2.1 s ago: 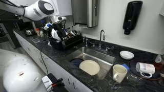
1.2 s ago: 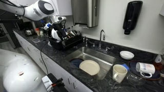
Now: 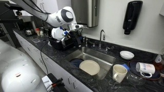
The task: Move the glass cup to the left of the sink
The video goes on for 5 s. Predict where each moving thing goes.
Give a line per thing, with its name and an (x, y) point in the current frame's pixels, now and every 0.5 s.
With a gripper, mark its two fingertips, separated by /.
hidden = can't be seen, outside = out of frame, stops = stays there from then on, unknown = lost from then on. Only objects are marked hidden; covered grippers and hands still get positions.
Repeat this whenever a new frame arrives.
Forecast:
gripper: (80, 49)/(77, 48) (90, 55)/(86, 53) (99, 56)/(93, 53) (111, 55)/(104, 52) (115, 57)/(109, 52) (116, 56)/(112, 51) (123, 61)/(121, 55) (129, 65)/(124, 58) (136, 67)/(129, 60) (140, 73)/(132, 65) (133, 75)/(127, 68)

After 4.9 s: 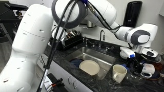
clear glass cup: (136, 79) (134, 78) (134, 74) (136, 69) (137, 64) (131, 53) (118, 47) (104, 46) (96, 46) (94, 46) (83, 42)
cream mug: (120, 73) (119, 73) (118, 72) (117, 72) stops
gripper: (134, 75)/(128, 68) (128, 72)/(126, 68) (130, 71)/(129, 71) (143, 70)/(143, 70) (137, 65)/(137, 64) (132, 48)/(132, 47) (115, 44)/(115, 43) (99, 43)/(99, 43) (93, 43)/(92, 43) (91, 42)/(90, 42) (79, 39)/(79, 39)

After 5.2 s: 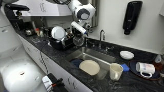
clear glass cup: (79, 40) (73, 41) (69, 42) (67, 42) (68, 43) (69, 44) (70, 45) (70, 46) (70, 48) stops
gripper: (74, 38)/(74, 38) (67, 39)/(67, 38) (65, 42)/(64, 41) (63, 43)/(62, 43) (64, 44)/(63, 44) (65, 46)/(65, 46) (66, 46)/(66, 46) (67, 48)/(66, 48) (67, 48)/(65, 48) (68, 46)/(63, 46) (70, 43)/(64, 43)

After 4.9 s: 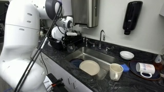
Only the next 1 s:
gripper: (70, 43)/(64, 44) (72, 41)/(66, 42) (77, 38)/(71, 39)

